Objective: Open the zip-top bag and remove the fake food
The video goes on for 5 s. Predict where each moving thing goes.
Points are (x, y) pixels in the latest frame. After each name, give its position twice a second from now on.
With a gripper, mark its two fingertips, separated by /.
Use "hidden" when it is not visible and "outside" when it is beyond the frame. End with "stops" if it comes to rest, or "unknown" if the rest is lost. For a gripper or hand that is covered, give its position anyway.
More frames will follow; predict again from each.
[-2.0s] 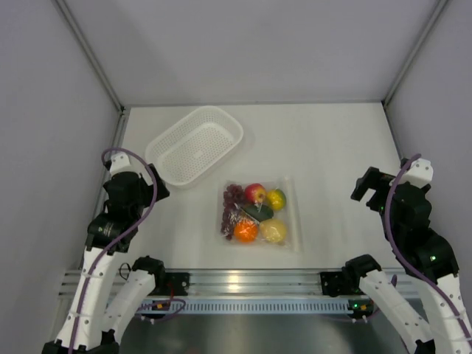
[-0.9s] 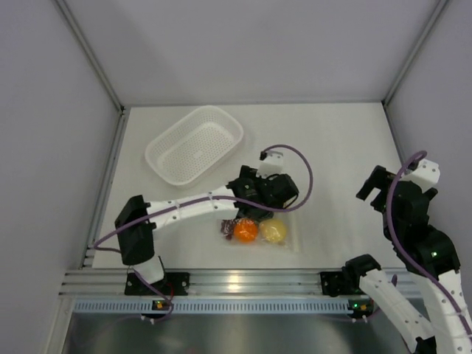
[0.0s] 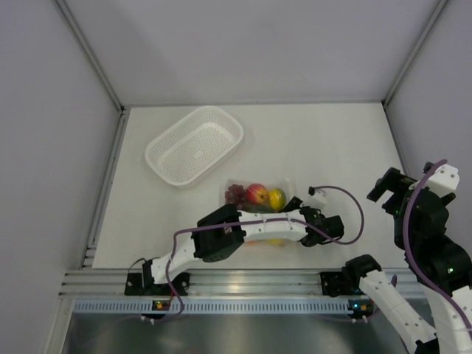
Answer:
clear zip-top bag with white dots: (259, 213) (257, 212) (270, 214) (255, 219) (245, 217) (245, 215) (244, 213) (242, 209) (244, 209) (246, 210) (256, 217)
yellow pear: (274, 232) (269, 230) (267, 217) (242, 227) (228, 223) (226, 219) (226, 217) (221, 208) (223, 206) (224, 208) (231, 210)
yellow-green lemon: (276, 199) (273, 195) (271, 185) (266, 202) (261, 204) (263, 204) (260, 201) (252, 201) (255, 201) (258, 202) (264, 210)
red apple: (257, 194) (255, 193) (275, 198) (267, 216) (258, 220) (260, 215) (264, 209) (266, 207) (268, 210) (271, 211) (279, 224)
orange: (247, 231) (245, 230) (270, 237) (239, 244) (221, 235) (222, 230) (223, 226) (223, 219) (225, 218) (227, 219) (239, 224)
dark green avocado: (258, 212) (256, 211) (272, 207) (256, 220) (243, 217) (244, 214) (244, 212) (243, 209) (246, 209) (248, 211) (255, 221)
purple grapes: (233, 209) (232, 209) (276, 231) hidden hidden hidden hidden (242, 224) (244, 224) (246, 224) (263, 233)
robot's left gripper: (279, 213)/(287, 217) (281, 209)/(281, 209) (260, 191)/(260, 191) (247, 213)/(247, 213) (244, 204)/(244, 204) (246, 202)/(246, 202) (244, 197)/(244, 199) (260, 170)/(271, 193) (268, 182)/(269, 184) (272, 187)/(272, 187) (272, 194)/(272, 194)
robot's right gripper: (380, 179)/(415, 193) (372, 183)/(406, 194) (334, 186)/(363, 187) (296, 197)/(314, 187) (286, 205)/(295, 189) (276, 200)/(282, 189) (275, 194)/(275, 193) (274, 187)/(274, 187) (278, 191)/(278, 191) (282, 197)/(292, 188) (286, 211)/(293, 197)

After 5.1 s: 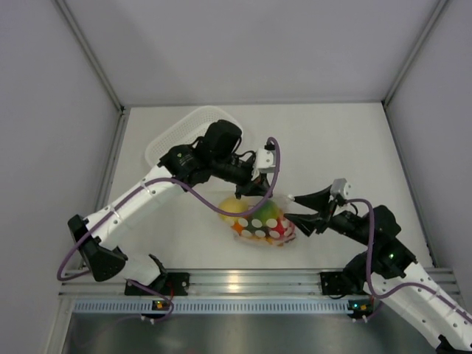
clear zip-top bag with white dots: (259, 219) (260, 219) (260, 220) (260, 220) (260, 225) (260, 225) (261, 225) (272, 221) (284, 207) (290, 202) (289, 205)
yellow pear: (233, 210) (235, 213) (235, 214) (235, 212) (235, 220) (235, 220) (237, 219) (247, 211) (259, 200) (267, 198) (267, 199)
yellow-green lemon: (265, 212) (267, 213) (268, 214) (267, 215) (267, 218) (267, 218) (269, 218) (279, 212) (291, 201) (300, 197) (294, 200)
red apple: (281, 228) (284, 226) (286, 225) (285, 228) (285, 230) (285, 230) (287, 230) (297, 227) (308, 215) (316, 208) (312, 215)
orange: (242, 226) (245, 226) (246, 227) (247, 227) (249, 235) (249, 235) (250, 234) (259, 227) (268, 215) (275, 212) (276, 215)
dark green avocado: (257, 224) (260, 224) (261, 225) (261, 226) (262, 232) (262, 232) (263, 231) (272, 226) (284, 213) (292, 209) (290, 212)
purple grapes: (268, 235) (270, 234) (271, 235) (271, 236) (270, 240) (270, 240) (272, 239) (282, 236) (292, 224) (297, 218) (297, 224)
robot's left gripper: (272, 195)/(272, 195) (273, 199)/(273, 199) (273, 200)/(273, 200) (272, 199)/(272, 199) (277, 187)/(274, 212) (289, 193)/(285, 208) (289, 201)/(289, 202) (290, 197)/(290, 197) (266, 183)/(266, 184) (246, 184)/(246, 185) (242, 181)/(247, 190)
robot's right gripper: (284, 213)/(291, 198) (285, 211)/(293, 195) (285, 202)/(290, 191) (282, 206)/(283, 205) (281, 203)/(281, 203) (281, 204)/(281, 203) (282, 204)/(282, 203) (292, 196)/(292, 196) (313, 185)/(313, 184) (328, 181)/(329, 181) (313, 188)/(313, 187)

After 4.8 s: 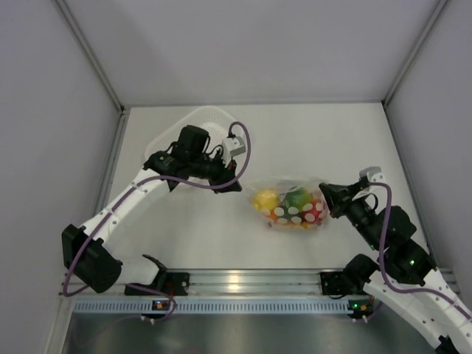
clear zip-top bag with white dots: (288, 203) (291, 210) (289, 214) (287, 216) (287, 216) (286, 220) (283, 213) (270, 199) (255, 188) (258, 188) (262, 191)
yellow pear: (265, 201) (269, 195) (267, 196) (265, 196) (265, 196) (262, 201) (259, 205) (248, 205) (258, 190) (268, 191) (270, 194)
yellow-green lemon: (298, 199) (286, 201) (283, 203) (281, 205) (280, 205) (278, 208) (276, 210) (268, 202) (258, 181) (267, 178) (273, 182)
red apple: (314, 210) (308, 225) (306, 227) (303, 229) (302, 229) (302, 232) (305, 224) (293, 198) hidden (249, 178) (252, 177)
orange: (274, 214) (279, 217) (277, 218) (277, 219) (277, 219) (274, 223) (272, 223) (261, 220) (258, 211) stops
dark green avocado: (290, 210) (289, 217) (286, 218) (285, 220) (284, 220) (283, 223) (286, 222) (275, 209) (250, 195) stops
purple grapes: (295, 220) (302, 231) (299, 235) (298, 237) (298, 237) (297, 240) (298, 234) (282, 219) (246, 205) (240, 202) (244, 200)
robot's left gripper: (240, 187)/(241, 189) (259, 164)/(262, 177) (276, 175)/(277, 188) (276, 171)/(277, 185) (278, 169)/(278, 183) (280, 181)/(279, 191) (275, 185)/(275, 185) (254, 170)/(254, 170) (253, 161)/(253, 161) (258, 164)/(258, 164) (255, 165)/(255, 165)
robot's right gripper: (320, 183)/(321, 183) (305, 195)/(305, 195) (300, 201)/(300, 200) (297, 204)/(298, 203) (296, 204)/(296, 203) (297, 205)/(297, 204) (300, 197)/(300, 197) (287, 163)/(289, 162) (282, 152)/(295, 148) (282, 162)/(301, 159) (284, 173)/(299, 172)

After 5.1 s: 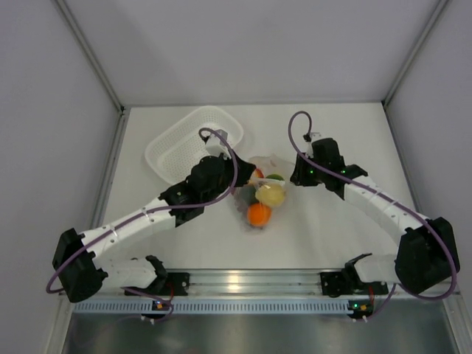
clear zip-top bag with white dots: (263, 192) (287, 176) (277, 189) (275, 189) (277, 192) (281, 194) (284, 195) stops
yellow pear: (271, 195) (291, 182) (267, 195) (266, 195) (266, 198) (270, 203) (273, 207) (274, 210) (273, 210) (272, 203) (271, 185)
yellow-green lemon: (274, 183) (304, 165) (293, 182) (291, 181) (290, 182) (291, 184) (291, 185) stops
red apple: (254, 177) (284, 159) (280, 173) (277, 173) (277, 174) (281, 174) (285, 175) hidden hidden hidden (280, 178)
orange: (259, 214) (290, 196) (278, 211) (279, 211) (281, 213) (287, 217) stops
dark green avocado: (250, 194) (281, 178) (284, 194) (283, 194) (282, 194) hidden hidden hidden hidden hidden (280, 197)
purple grapes: (244, 200) (278, 179) (286, 205) (286, 206) (288, 207) (292, 209) (295, 209) (299, 210) stops
robot's left gripper: (254, 166)/(254, 166) (251, 164)/(251, 164) (246, 175)/(246, 175) (224, 168)/(245, 164) (254, 167)/(271, 169) (264, 188)/(282, 195) (263, 196)/(286, 208) (265, 200)/(288, 212) (264, 205)/(281, 215) (260, 199)/(279, 208) (264, 183)/(284, 190)
robot's right gripper: (291, 178)/(297, 178) (316, 154)/(316, 154) (300, 173)/(301, 173) (297, 171)/(298, 170) (295, 172)/(295, 171) (295, 173)/(295, 173) (296, 175)/(297, 174) (302, 177)/(303, 177) (298, 179)/(298, 179) (292, 177)/(293, 177) (291, 180)/(291, 180)

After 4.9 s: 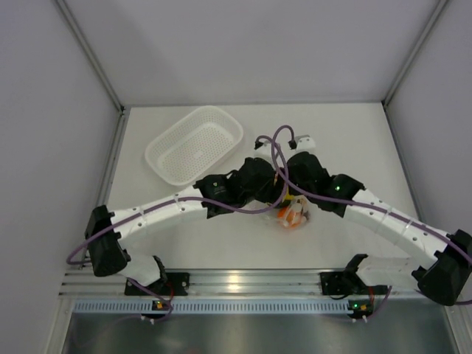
clear zip-top bag with white dots: (285, 195) (285, 194) (284, 193) (283, 192) (281, 192) (282, 190) (285, 192) (293, 194) (297, 193) stops
yellow pear: (273, 186) (259, 176) (208, 158) (185, 154) (191, 159) (194, 157) (195, 156) (193, 158) (194, 155) stops
yellow-green lemon: (291, 189) (291, 185) (294, 184) (294, 184) (290, 184) (288, 184) (292, 185) (302, 189) (305, 188) hidden (309, 181)
red apple: (280, 178) (281, 178) (282, 177) (281, 176) (278, 176) (276, 176) hidden hidden (299, 176) hidden hidden
dark green avocado: (280, 198) (280, 196) (281, 196) (280, 196) (278, 197) (278, 198) (280, 197) (289, 199) (293, 198) hidden hidden
robot's left gripper: (263, 184)/(283, 191) (247, 169)/(268, 175) (180, 141)/(201, 137) (173, 152)/(191, 148) (171, 144)/(195, 139) (225, 140)/(248, 143) (276, 175)/(292, 182) (282, 183)/(298, 189) (290, 186)/(313, 192) (303, 188)/(317, 193) (298, 184)/(313, 189)
robot's right gripper: (290, 180)/(291, 180) (300, 173)/(301, 173) (306, 170)/(307, 170) (295, 170)/(296, 170) (291, 169)/(292, 169) (290, 167)/(290, 167) (295, 168)/(296, 168) (306, 177)/(306, 177) (314, 185)/(315, 185) (315, 187)/(316, 187) (317, 182)/(318, 182)

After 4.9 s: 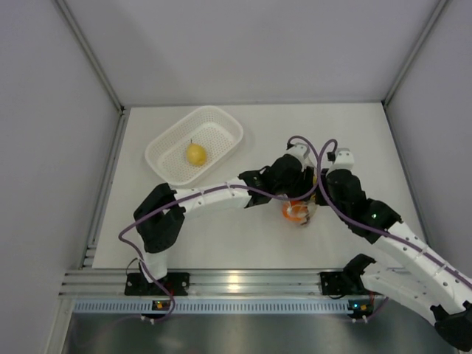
clear zip-top bag with white dots: (300, 192) (301, 192) (299, 190) (298, 190) (297, 195) (296, 196) (295, 196) (295, 196) (299, 198) (304, 201) (308, 204)
yellow-green lemon: (310, 184) (306, 170) (269, 150) (205, 136) (178, 155) (176, 158) (168, 159) (167, 157) hidden hidden (167, 156)
red apple: hidden hidden (299, 177) (298, 177) (291, 183) (287, 186) (285, 187) (285, 187) hidden hidden hidden
orange: (294, 210) (302, 214) (303, 213) (305, 212) (309, 212) (309, 213) (308, 213) (308, 213) (309, 215) (311, 217) (312, 218)
dark green avocado: hidden (298, 195) (296, 194) (295, 194) (293, 200) (291, 203) (289, 204) (289, 204) hidden hidden hidden
robot's left gripper: (299, 187)/(313, 192) (295, 176)/(310, 181) (274, 164)/(290, 168) (190, 144)/(206, 140) (165, 162)/(178, 156) (164, 164)/(184, 153) (163, 162)/(174, 143) (187, 153)/(204, 139) (261, 179)/(286, 182) (294, 196)/(307, 200) (296, 199)/(311, 204)
robot's right gripper: (316, 186)/(317, 186) (318, 175)/(318, 175) (318, 171)/(318, 171) (317, 170)/(318, 170) (306, 171)/(306, 171) (301, 172)/(302, 172) (300, 173)/(301, 172) (300, 173)/(300, 172) (307, 172)/(308, 172) (312, 175)/(313, 175) (316, 180)/(317, 180)

